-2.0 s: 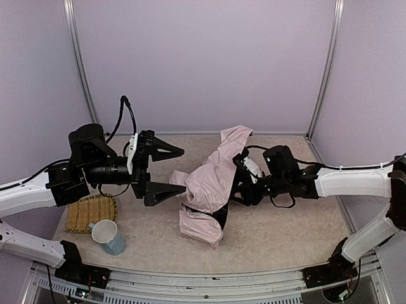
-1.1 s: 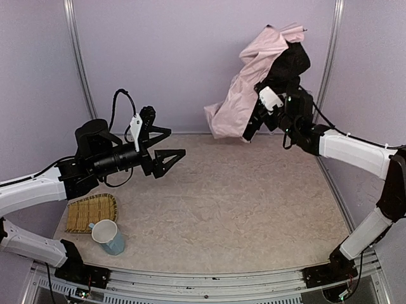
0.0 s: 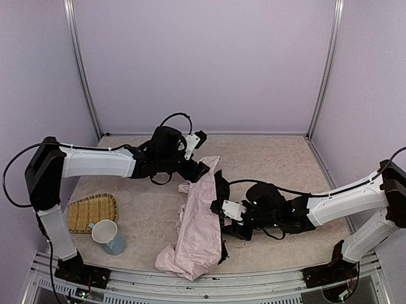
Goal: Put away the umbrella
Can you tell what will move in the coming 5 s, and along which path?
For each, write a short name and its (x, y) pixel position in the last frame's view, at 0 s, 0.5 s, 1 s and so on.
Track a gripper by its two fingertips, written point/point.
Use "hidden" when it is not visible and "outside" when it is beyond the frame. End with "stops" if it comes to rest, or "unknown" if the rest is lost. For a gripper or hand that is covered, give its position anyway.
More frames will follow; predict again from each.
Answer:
pink and black umbrella: (199, 222) (212, 184) (225, 147) (226, 127) (221, 128) (218, 149) (217, 180) (219, 196) (213, 188) (210, 195) (209, 207)
robot's left gripper: (192, 157)/(208, 170) (183, 150)/(200, 160) (162, 113)/(177, 121) (182, 155)/(193, 170) (198, 170)/(200, 173) (201, 166)/(201, 167) (205, 178)/(205, 178) (201, 178)/(204, 180) (207, 177)/(207, 178) (197, 170)/(206, 177) (177, 142)/(193, 152)
robot's right gripper: (219, 229)/(223, 215) (227, 211)/(233, 197) (246, 166)/(256, 156) (239, 142)/(249, 132) (230, 152)/(236, 140) (228, 181)/(231, 169) (223, 220)/(226, 209) (221, 232)/(226, 224) (220, 207)/(226, 197) (224, 230)/(228, 219) (222, 239)/(225, 228)

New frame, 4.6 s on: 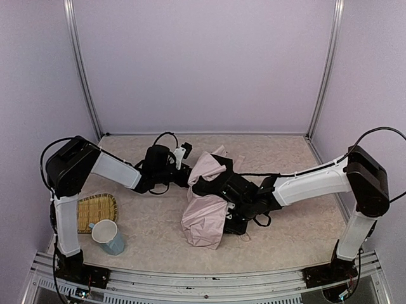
pink and black umbrella: (211, 199) (208, 210) (208, 208) (215, 171) (223, 132) (228, 126) (240, 119) (258, 98) (276, 77) (234, 143) (199, 200)
robot's left gripper: (189, 168)/(201, 174) (172, 141)/(188, 154) (186, 187)/(196, 210) (153, 157)/(170, 169) (141, 142)/(160, 156) (202, 160)/(210, 178) (199, 155)/(206, 188) (174, 155)/(189, 186) (165, 152)/(183, 179) (160, 156)/(179, 179) (168, 170)/(184, 191)
robot's right gripper: (223, 232)/(227, 220) (222, 240)/(224, 230) (221, 236)/(224, 226) (227, 187)/(233, 176) (238, 137)/(243, 127) (236, 126)/(242, 117) (258, 116)/(266, 109) (288, 110)/(298, 106) (292, 84)/(303, 77) (238, 178)/(240, 167) (208, 225)/(212, 213)

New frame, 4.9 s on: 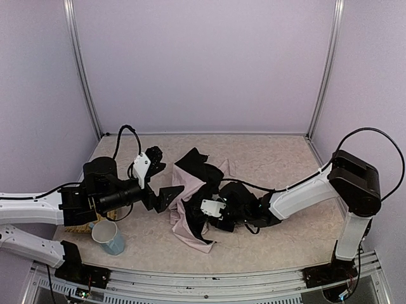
pink and black umbrella: (198, 198) (203, 208) (207, 217) (210, 223) (209, 222) (207, 219) (204, 219) (203, 219) (204, 218) (217, 183) (224, 164)
robot's left gripper: (166, 166)/(183, 188) (179, 200)/(193, 227) (167, 197)/(185, 223) (181, 225)/(188, 258) (206, 222)/(213, 249) (198, 226)/(200, 231) (192, 223)/(194, 228) (190, 224)/(192, 229) (190, 224)/(192, 232) (171, 186)/(179, 216) (183, 185)/(193, 207)
robot's right gripper: (209, 222)/(213, 210) (210, 238)/(214, 228) (217, 248)/(221, 240) (220, 254)/(225, 247) (220, 254)/(225, 247) (226, 257)/(237, 240) (229, 248)/(239, 230) (222, 246)/(226, 236) (217, 240)/(218, 236) (236, 202)/(238, 197) (247, 180)/(248, 173)

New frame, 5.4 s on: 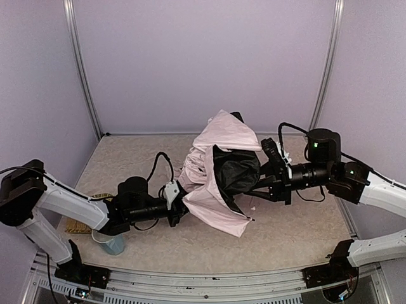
pink and black umbrella: (222, 171) (221, 194) (223, 221) (224, 228) (224, 225) (223, 221) (223, 216) (222, 214) (220, 215) (218, 216) (220, 191)
robot's left gripper: (200, 199)/(201, 201) (217, 175)/(218, 178) (218, 192)/(219, 195) (204, 173)/(218, 187) (190, 143)/(210, 155) (196, 214)/(209, 226) (195, 232)/(195, 232) (241, 245)/(241, 245) (224, 242)/(228, 270) (187, 228)/(193, 257) (167, 190)/(186, 218)
robot's right gripper: (244, 189)/(243, 182) (241, 225)/(240, 217) (236, 260)/(237, 254) (234, 257)/(235, 253) (235, 253)/(237, 250) (232, 247)/(234, 244) (231, 246)/(233, 243) (224, 242)/(227, 240) (225, 242)/(228, 239) (227, 240)/(229, 237) (240, 185)/(242, 181)

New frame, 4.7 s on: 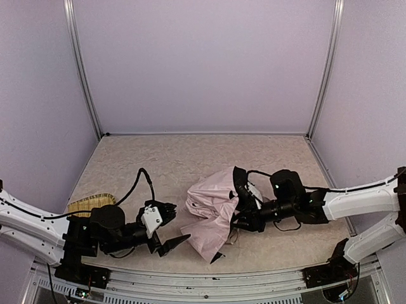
pink and black umbrella: (216, 208) (225, 174) (231, 170) (225, 189) (212, 209) (216, 201) (218, 172) (212, 139) (214, 146) (217, 143) (219, 125)
robot's left gripper: (176, 207)/(190, 235) (161, 177)/(182, 203) (177, 177)/(195, 197) (209, 177)/(209, 178) (216, 179)/(217, 180) (201, 182)/(208, 194) (199, 184)/(207, 202) (207, 178)/(212, 197) (206, 170)/(210, 191) (210, 194)/(210, 195) (195, 244)/(195, 244)
robot's right gripper: (229, 220)/(232, 217) (245, 164)/(247, 158) (247, 176)/(245, 168) (245, 197)/(242, 189) (227, 237)/(226, 230) (237, 200)/(236, 191) (242, 166)/(242, 157) (240, 124)/(237, 116) (239, 139)/(235, 130) (240, 138)/(237, 130) (259, 122)/(263, 119)

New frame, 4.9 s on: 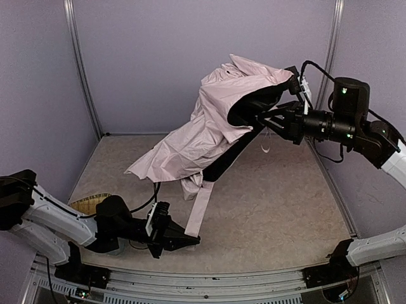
pink and black umbrella: (219, 123) (218, 134) (235, 161) (240, 209) (222, 225) (227, 169) (240, 112) (248, 124) (239, 137) (236, 139) (214, 181)
robot's left gripper: (199, 240)/(199, 241) (192, 247)/(192, 248) (200, 219)/(200, 219) (218, 152)/(218, 152) (208, 108)/(208, 108) (195, 140)/(195, 140) (218, 217)/(219, 230) (190, 206)/(196, 229) (178, 151)/(193, 174) (161, 147)/(176, 170) (181, 155)/(195, 190)
robot's right gripper: (260, 115)/(264, 112) (251, 141)/(254, 138) (258, 147)/(254, 141) (267, 200)/(259, 192) (243, 237)/(243, 232) (254, 179)/(258, 175) (260, 121)/(265, 115) (270, 121)/(273, 113) (259, 146)/(261, 138) (253, 146)/(256, 145) (244, 170)/(245, 168)

